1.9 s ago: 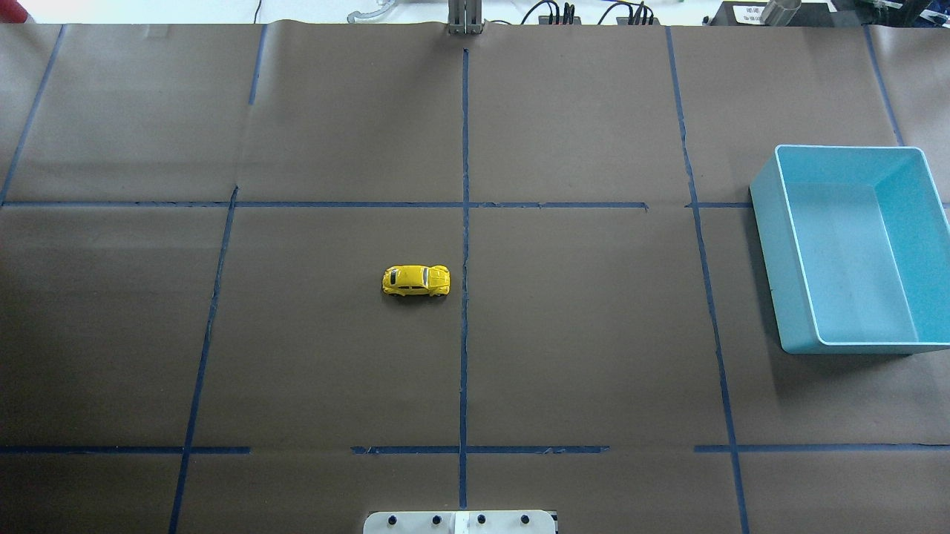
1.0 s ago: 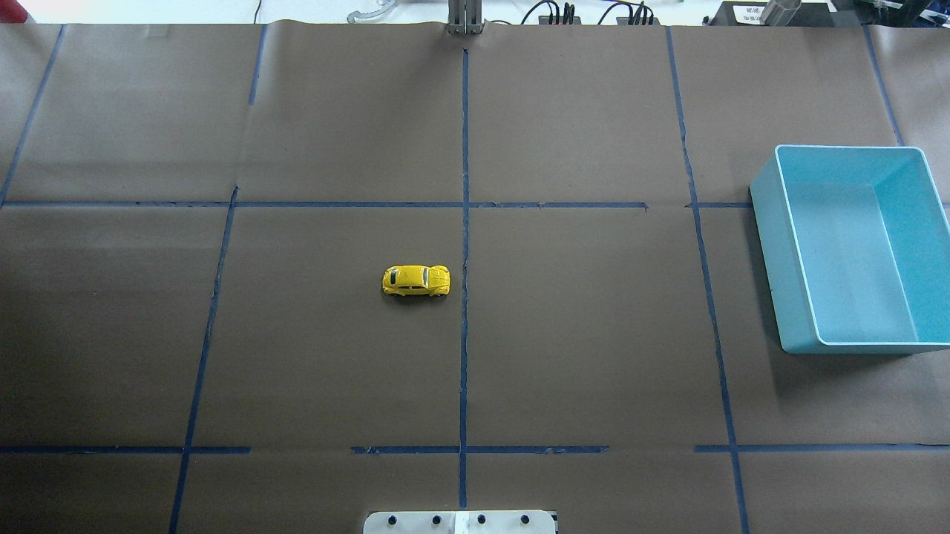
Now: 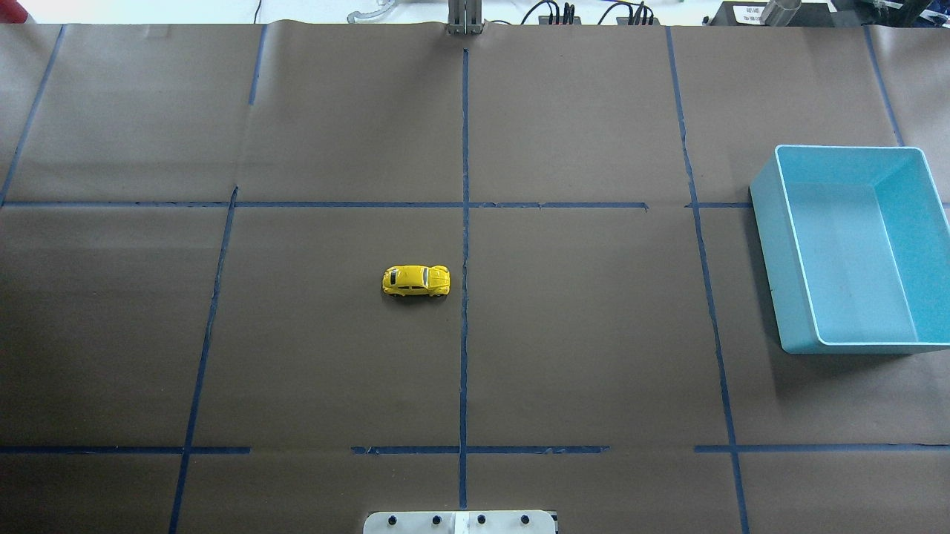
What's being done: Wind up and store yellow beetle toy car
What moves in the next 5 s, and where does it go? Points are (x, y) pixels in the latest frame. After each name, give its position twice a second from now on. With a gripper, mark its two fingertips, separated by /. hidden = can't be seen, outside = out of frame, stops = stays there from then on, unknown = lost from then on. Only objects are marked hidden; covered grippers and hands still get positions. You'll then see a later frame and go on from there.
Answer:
robot's left gripper: outside outside (7, 90)/(41, 138) (136, 131)/(146, 186) (232, 162)/(226, 219) (306, 190)/(296, 244) (366, 215)/(359, 269) (405, 232)/(403, 284) (415, 243)/(414, 295) (418, 241)/(418, 291) (425, 244)/(426, 294)

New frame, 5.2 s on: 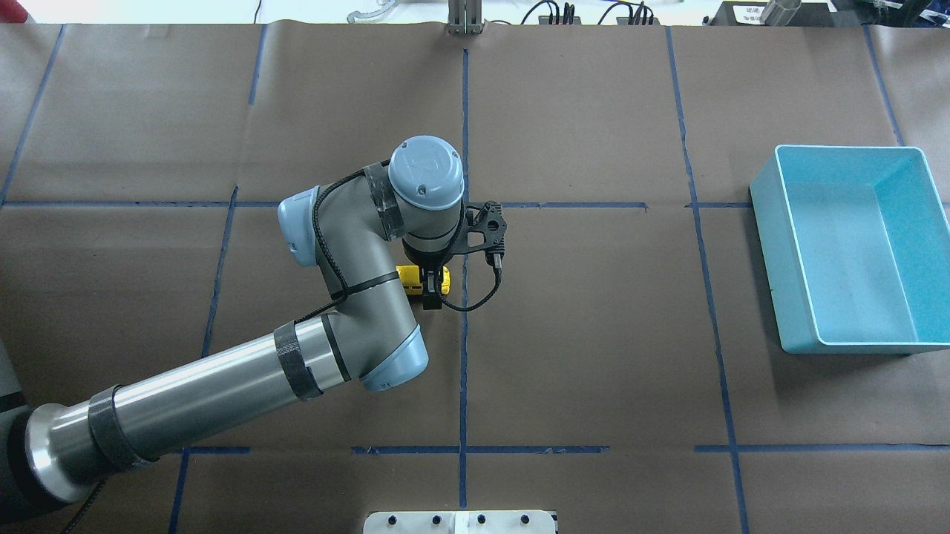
yellow beetle toy car: (416, 280) (416, 280) (416, 280) (416, 279) (414, 266) (421, 258) (423, 257) (424, 255) (423, 256) (414, 260) (400, 261)
robot's left gripper: (430, 250)/(431, 300) (436, 261)/(436, 311) (436, 266)/(436, 311) (434, 271)/(434, 299) (434, 255)/(434, 283) (444, 245)/(444, 273) (444, 243)/(444, 272) (444, 244)/(444, 272) (444, 246)/(444, 274) (438, 249)/(438, 277) (422, 251)/(422, 278)

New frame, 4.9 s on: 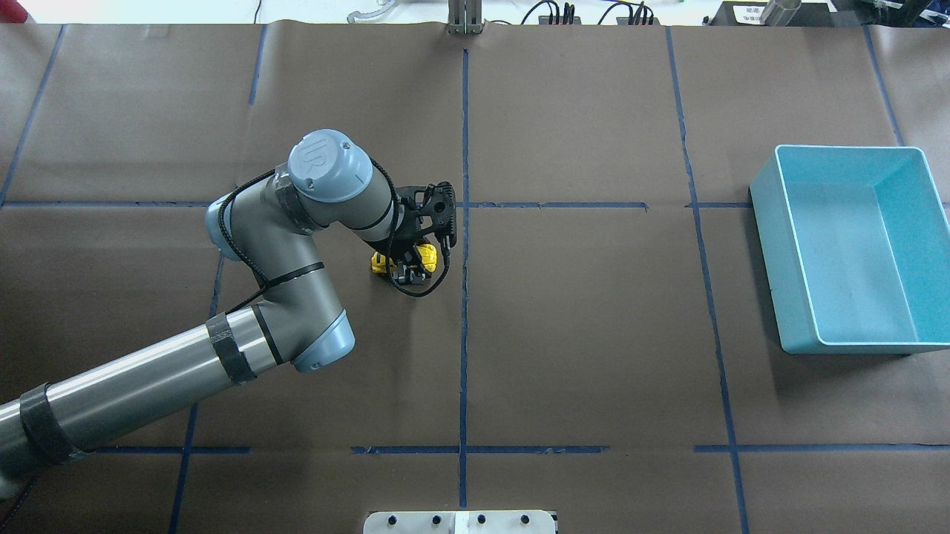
yellow beetle toy car: (404, 261) (386, 263) (371, 264) (339, 264) (329, 264) (374, 265) (513, 268) (667, 271) (729, 271) stops
robot's left gripper: (426, 250)/(426, 277) (408, 252)/(408, 279) (393, 253)/(393, 281) (370, 255)/(369, 282) (328, 252)/(327, 280) (305, 231)/(303, 280) (302, 225)/(302, 275) (294, 220)/(297, 269) (254, 216)/(265, 267) (184, 210)/(204, 258) (29, 193)/(66, 229)

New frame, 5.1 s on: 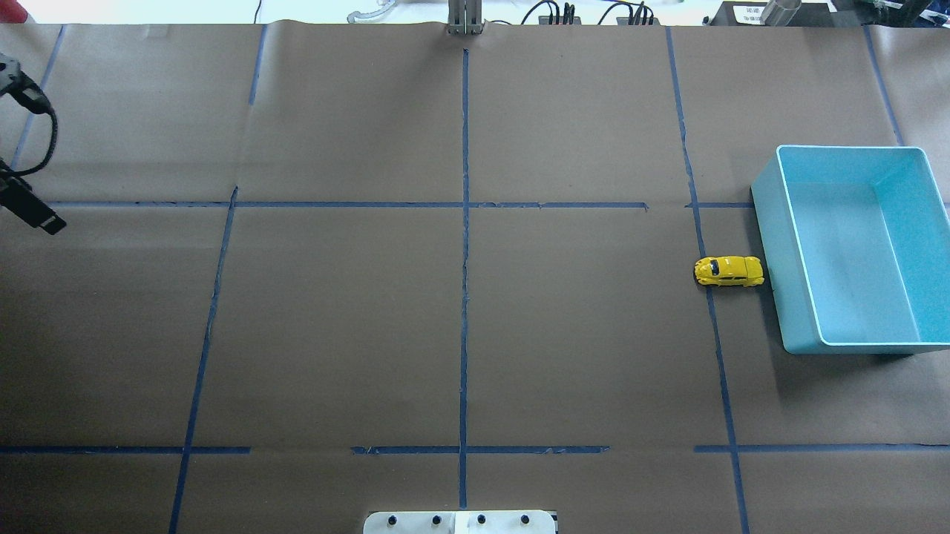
yellow beetle toy car: (729, 271) (729, 271) (729, 271) (729, 271) (729, 271) (729, 271) (729, 271) (729, 271) (728, 270) (732, 263) (753, 241)
robot's left gripper: (4, 190)/(43, 225) outside outside outside outside outside outside outside outside outside outside
robot's right gripper: outside outside (901, 208)/(934, 166) (794, 243)/(810, 191) (731, 285)/(736, 232) (731, 295)/(723, 242) (736, 295)/(725, 244) (736, 293)/(726, 243) (738, 294)/(728, 244) (727, 279)/(722, 253) (741, 261)/(737, 234)

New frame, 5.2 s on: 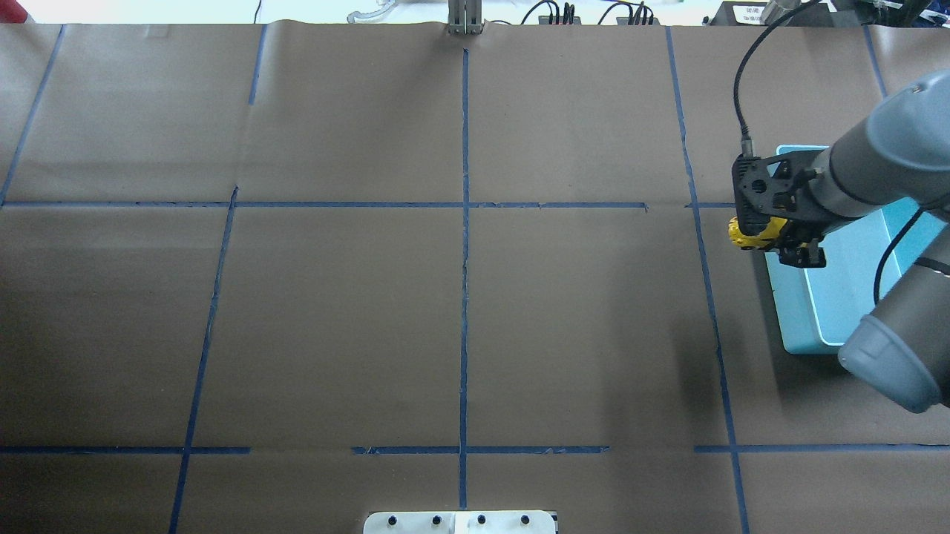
yellow beetle toy car: (763, 231) (843, 241) (863, 249) (860, 256) (858, 257) (847, 257) stops
robot's right gripper: (779, 247)/(774, 217) (880, 256)/(871, 226) (867, 259)/(859, 233) (862, 267)/(854, 242) (861, 268)/(853, 243) (861, 280)/(846, 234) (916, 273)/(903, 217) outside outside outside outside

